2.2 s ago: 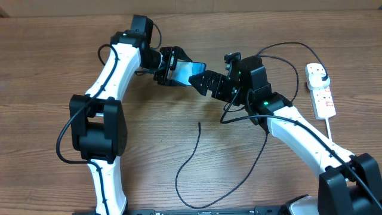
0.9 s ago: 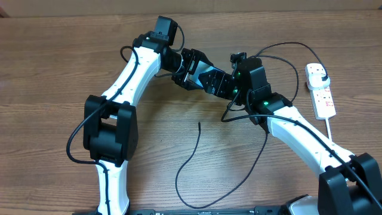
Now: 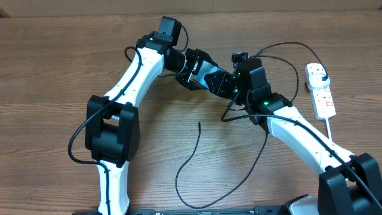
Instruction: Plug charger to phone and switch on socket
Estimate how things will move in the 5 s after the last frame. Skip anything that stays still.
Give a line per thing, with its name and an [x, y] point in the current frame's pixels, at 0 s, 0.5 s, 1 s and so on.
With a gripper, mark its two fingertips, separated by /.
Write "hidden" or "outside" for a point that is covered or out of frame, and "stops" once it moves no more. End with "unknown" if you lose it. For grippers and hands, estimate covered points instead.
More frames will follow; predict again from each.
blue-screen smartphone: [211, 76] [212, 77] [213, 78] [216, 76] [223, 71] [237, 52] [231, 47] [227, 47] [222, 49] [218, 51] [218, 51]
robot's left gripper: [207, 85]/[216, 65] [209, 86]/[218, 66] [209, 86]/[218, 66] [209, 85]/[218, 66] [206, 87]/[219, 60] [187, 69]/[196, 42] [192, 46]/[199, 19] [204, 50]/[213, 24] [208, 52]/[217, 25] [211, 52]/[219, 29] [212, 49]/[218, 32]
robot's right gripper: [207, 78]/[217, 81] [210, 78]/[216, 80] [213, 79]/[216, 80] [215, 80]/[216, 80] [222, 76]/[222, 76] [241, 56]/[241, 56] [237, 52]/[237, 52] [224, 53]/[224, 53] [222, 54]/[222, 54] stops

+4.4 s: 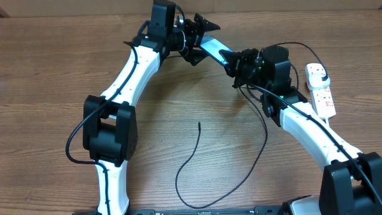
blue-screen smartphone: [218, 51] [218, 51] [218, 52] [218, 52] [218, 52] [218, 51] [200, 49] [173, 51] [164, 53] stops
robot's left gripper: [209, 52]/[218, 27] [212, 50]/[219, 31] [214, 45]/[217, 37] [215, 42]/[216, 39] [215, 41]/[215, 40] [214, 41]/[214, 41] [193, 40]/[193, 39] [166, 41]/[166, 40] [161, 43]/[161, 43] stops
robot's right gripper: [220, 54]/[220, 54] [220, 54]/[220, 54] [220, 54]/[220, 54] [221, 54]/[221, 54] [220, 51]/[219, 57] [222, 41]/[217, 69] [221, 46]/[219, 73] [222, 47]/[225, 72] [220, 45]/[231, 65] [227, 51]/[245, 69] [214, 66]/[238, 79]

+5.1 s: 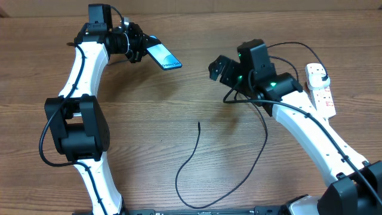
blue-screen smartphone: [162, 53] [161, 53] [160, 53] [159, 53] [159, 52] [159, 52] [149, 50] [149, 50] [149, 50] [149, 50] [149, 47]
robot's left gripper: [158, 43]/[158, 42] [157, 43]/[157, 42] [155, 42]/[155, 42] [155, 42]/[155, 42] [155, 42]/[155, 42] [154, 42]/[155, 41] [144, 40]/[144, 40] stops
robot's right gripper: [212, 69]/[236, 81] [212, 73]/[239, 84] [207, 92]/[233, 101] [193, 115]/[221, 119] [198, 132]/[225, 131] [192, 130]/[219, 129] [198, 133]/[216, 131] [200, 132]/[214, 129] [204, 128]/[208, 127] [206, 127]/[206, 127] [215, 112]/[215, 112]

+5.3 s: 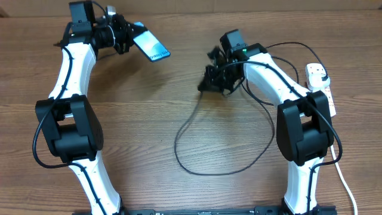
blue-screen smartphone: [149, 42] [149, 29] [149, 25] [153, 22] [157, 20] [159, 19] stops
black charger cable: [253, 109] [246, 105] [246, 104] [245, 102] stops
robot's left gripper: [146, 28]/[146, 27] [148, 11]/[148, 10] [150, 6]/[150, 5] outside outside outside outside stops
robot's right gripper: [198, 87]/[198, 87] [179, 72]/[179, 72] [177, 67]/[177, 67] [176, 60]/[176, 60] [174, 53]/[174, 53] [174, 52]/[174, 52] stops

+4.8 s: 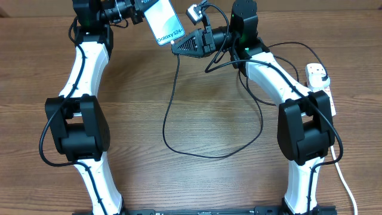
blue-screen smartphone: [162, 19] [162, 19] [162, 18] [164, 18] [165, 18] [165, 20] [165, 23] [166, 26] [165, 29] [165, 32] [168, 37]
robot's left gripper: outside outside outside outside outside outside outside outside [173, 7]/[173, 7] [170, 6]/[170, 6] [170, 7]/[170, 6]
robot's right gripper: [173, 49]/[173, 49] [174, 49]/[174, 49] [178, 46]/[178, 46] [175, 47]/[175, 47] [175, 47]/[175, 47] [175, 49]/[175, 49] [174, 51]/[174, 51] [174, 51]/[174, 51] [175, 43]/[174, 46] [200, 27]/[199, 35] [208, 43]/[216, 59]

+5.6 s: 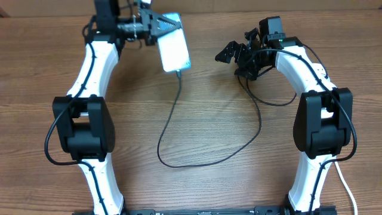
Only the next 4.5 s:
blue-screen smartphone: [173, 43] [188, 62] [193, 71] [194, 76] [195, 80] [196, 84] [198, 88] stops
black charger cable: [242, 106] [245, 111] [246, 113] [247, 114] stops
robot's left gripper: [180, 26]/[180, 26] [193, 52]/[194, 52] [198, 58]/[198, 58] [198, 70]/[199, 70] [201, 72]/[201, 72] [200, 72]/[200, 72] [200, 76]/[200, 76] [200, 79]/[203, 77] stops
robot's right gripper: [218, 59]/[235, 72] [219, 59]/[237, 71] [221, 60]/[241, 71] [226, 51]/[243, 63] [225, 42]/[240, 54] stops

